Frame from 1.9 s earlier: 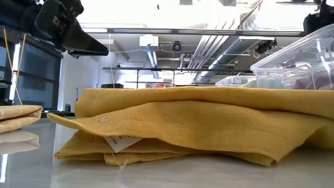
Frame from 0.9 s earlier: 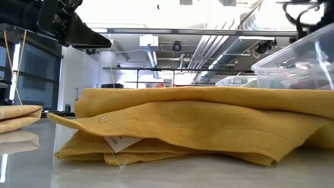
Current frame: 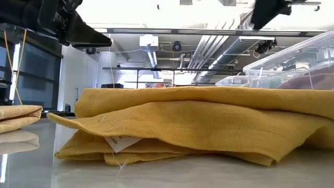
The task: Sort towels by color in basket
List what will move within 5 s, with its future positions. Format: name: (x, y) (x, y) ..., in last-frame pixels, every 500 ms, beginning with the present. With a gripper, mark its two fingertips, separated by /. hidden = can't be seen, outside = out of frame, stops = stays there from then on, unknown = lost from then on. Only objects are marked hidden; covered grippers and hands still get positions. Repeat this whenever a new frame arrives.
mustard yellow towel: (201, 124) (201, 124) (201, 124) (201, 124) (201, 124) (201, 124) (201, 124) (201, 124) (201, 121) (188, 120) (188, 125)
green towel: hidden hidden hidden hidden hidden hidden hidden hidden (313, 18) (226, 21) (246, 60)
clear plastic bin: (295, 84) (296, 84) (300, 82) stops
dusty pink towel: (304, 95) (304, 94) (309, 94) stops
robot's right gripper: (252, 26)/(254, 31) (230, 78)/(234, 78) (258, 78)/(262, 76) (247, 20)/(248, 26) outside outside outside outside outside (233, 7)/(233, 7) (246, 44)/(246, 44)

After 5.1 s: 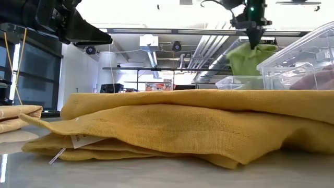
mustard yellow towel: (188, 126) (188, 126) (188, 126) (188, 126) (188, 126) (188, 126) (188, 126) (188, 126) (188, 134) (221, 76) (254, 19)
green towel: (250, 68) (248, 85) (248, 92) (248, 93) (248, 95) (248, 96) (248, 96) (248, 96) hidden hidden (248, 96)
robot's left gripper: (111, 41)/(110, 40) (111, 42)/(110, 40) (111, 42)/(110, 40) (111, 42)/(110, 40) (111, 43)/(110, 42) (108, 39)/(106, 36) (102, 11)/(97, 5) outside (122, 15)/(118, 8) (127, 30)/(123, 25) (124, 29)/(121, 23)
robot's right gripper: (252, 49)/(253, 49) (257, 87)/(257, 87) (260, 81)/(263, 80) (246, 87)/(252, 86) (257, 93)/(262, 90) (234, 48)/(239, 50) (212, 15)/(211, 25) (160, 51)/(163, 60) (202, 137)/(191, 134) (209, 143)/(209, 143) outside

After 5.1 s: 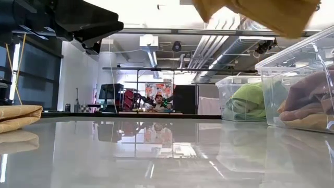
mustard yellow towel: (261, 8) (283, 35) (306, 61) (308, 70) (307, 74) (305, 79) (300, 84) stops
pale yellow checked towel: (16, 118) (16, 118) (16, 118) (16, 118) (16, 118) (16, 118) (16, 118) (16, 118) (16, 118) (24, 121) (56, 124)
dusty pink towel: (311, 95) (311, 97) (311, 99) (311, 100) (310, 98) (308, 99) (306, 104) stops
robot's left gripper: (124, 28)/(121, 23) (124, 29)/(121, 23) (125, 30)/(122, 25) (126, 30)/(123, 25) (126, 30)/(123, 25) (126, 30)/(123, 25) (126, 30)/(123, 25) (126, 30)/(122, 25) (81, 81)/(74, 81) outside (69, 121)/(68, 122)
robot's right gripper: outside (294, 7)/(294, 7) outside (330, 42)/outside outside outside (304, 69)/(312, 70) (301, 73)/(307, 73) outside (171, 10)/(172, 16) (163, 21)/(166, 26)

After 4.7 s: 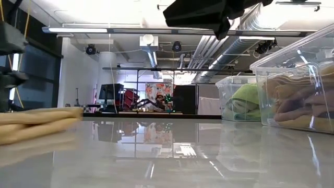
mustard yellow towel: (299, 85) (299, 85) (299, 85) (299, 85) (299, 85) (299, 85) (299, 85) (299, 85) (299, 85) (299, 85) (299, 93)
pale yellow checked towel: (31, 124) (77, 124) (83, 124) (83, 120) (154, 38) (248, 6) (292, 30) (298, 55) (298, 59) (299, 63) (299, 76)
robot's left gripper: outside (109, 102)/(109, 102) (113, 37)/(113, 37) (92, 37)/(92, 37) (90, 39)/(90, 39) (90, 38)/(90, 38) (93, 40)/(93, 40) (97, 44)/(97, 44) (99, 43)/(99, 43) stops
robot's right gripper: (167, 16)/(168, 22) (164, 24)/(167, 29) (124, 71)/(134, 78) (102, 141)/(109, 139) (153, 35)/(153, 36) outside (314, 0)/(314, 1) (316, 55)/(317, 55) (330, 60)/(333, 60) (293, 35)/(298, 38) (303, 92)/(309, 93)

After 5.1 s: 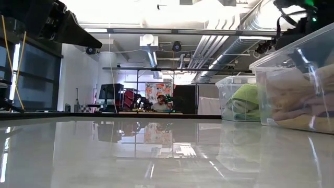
mustard yellow towel: (299, 94) (299, 93) (299, 95) (297, 94) (301, 91) (314, 81) (313, 84) (306, 91) (301, 96) stops
pale yellow checked towel: (300, 78) (300, 76) (300, 78) (299, 76) (300, 75) (310, 70) (309, 75) (305, 78) (302, 81) stops
dusty pink towel: (305, 107) (305, 107) (305, 109) (305, 109) (305, 108) (313, 108) (313, 108) (310, 107) (307, 107) (306, 108) (305, 108)
robot's left gripper: (101, 45)/(101, 45) (101, 46)/(101, 46) (103, 51)/(103, 51) (104, 51)/(104, 51) (104, 51)/(104, 51) (105, 50)/(105, 50) (105, 49)/(105, 49) (106, 47)/(106, 47) stops
robot's right gripper: (301, 89)/(308, 90) outside outside (297, 51)/(299, 51) (306, 103)/(306, 103) (278, 57)/(278, 57) (333, 70)/(333, 70) outside (251, 36)/(251, 36) (281, 51)/(281, 52) (264, 3)/(264, 3)

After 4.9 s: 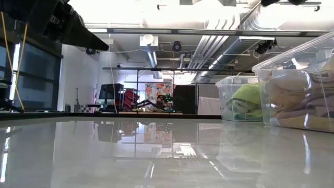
robot's left gripper: (109, 47)/(109, 47) (109, 48)/(109, 48) (111, 50)/(111, 50) (111, 50)/(111, 50) (111, 50)/(111, 50) (114, 54)/(114, 54) (98, 40)/(98, 40) (73, 27)/(73, 27) (74, 38)/(74, 38) (78, 45)/(78, 45) (78, 45)/(78, 45)
robot's right gripper: (263, 7)/(263, 7) (242, 30)/(242, 30) (246, 20)/(246, 20) (265, 28)/(265, 28) (277, 28)/(277, 28) (271, 41)/(271, 41) (266, 45)/(266, 45) stops

